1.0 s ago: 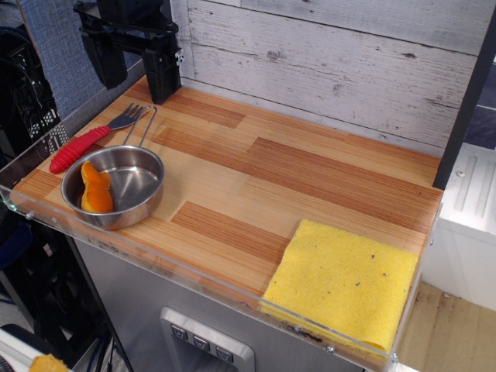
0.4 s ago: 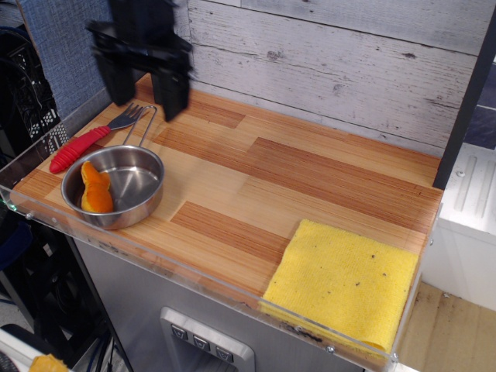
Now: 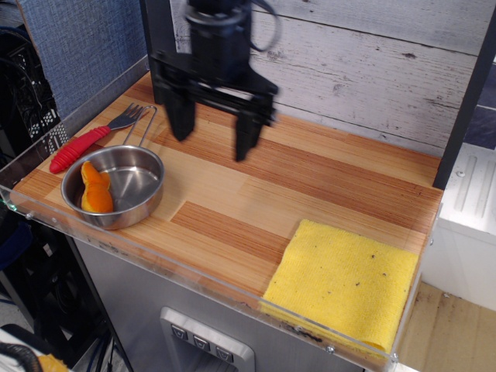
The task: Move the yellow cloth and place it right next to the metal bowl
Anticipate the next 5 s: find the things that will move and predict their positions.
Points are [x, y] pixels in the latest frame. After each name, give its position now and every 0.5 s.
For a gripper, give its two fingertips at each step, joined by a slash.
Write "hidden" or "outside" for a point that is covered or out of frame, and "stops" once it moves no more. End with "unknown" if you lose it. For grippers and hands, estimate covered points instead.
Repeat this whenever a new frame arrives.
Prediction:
yellow cloth: [342, 284] [342, 284] [342, 284] [343, 283] [345, 280] [341, 269] [312, 249] [317, 231] [274, 205] [236, 194] [198, 183]
metal bowl with wire handle: [114, 185] [114, 185] [114, 185] [114, 185] [114, 185] [114, 185] [114, 185] [114, 185] [114, 185] [106, 184] [98, 183]
orange toy: [96, 190] [96, 190] [96, 190] [96, 190] [96, 190] [96, 190] [96, 190] [96, 190] [96, 190] [88, 189] [81, 188]
black robot gripper: [181, 139]/[241, 160] [256, 202]/[322, 226] [335, 263]/[401, 293] [331, 276]/[392, 306] [333, 273]/[391, 301] [329, 262]/[385, 291] [302, 241]/[354, 266] [308, 226]/[360, 249] [267, 198]/[315, 216] [226, 188]/[272, 204] [186, 177]/[229, 192]

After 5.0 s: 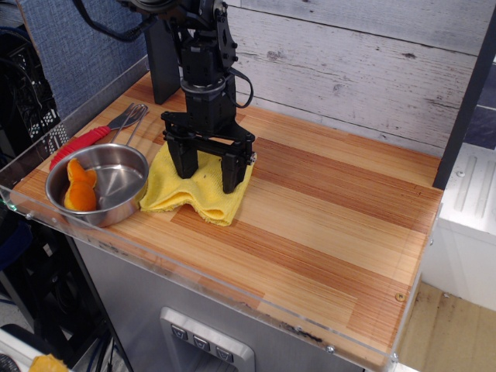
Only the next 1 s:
black robot gripper: [186, 177]/[229, 192] [178, 157]/[224, 171] [174, 122]/[222, 136]

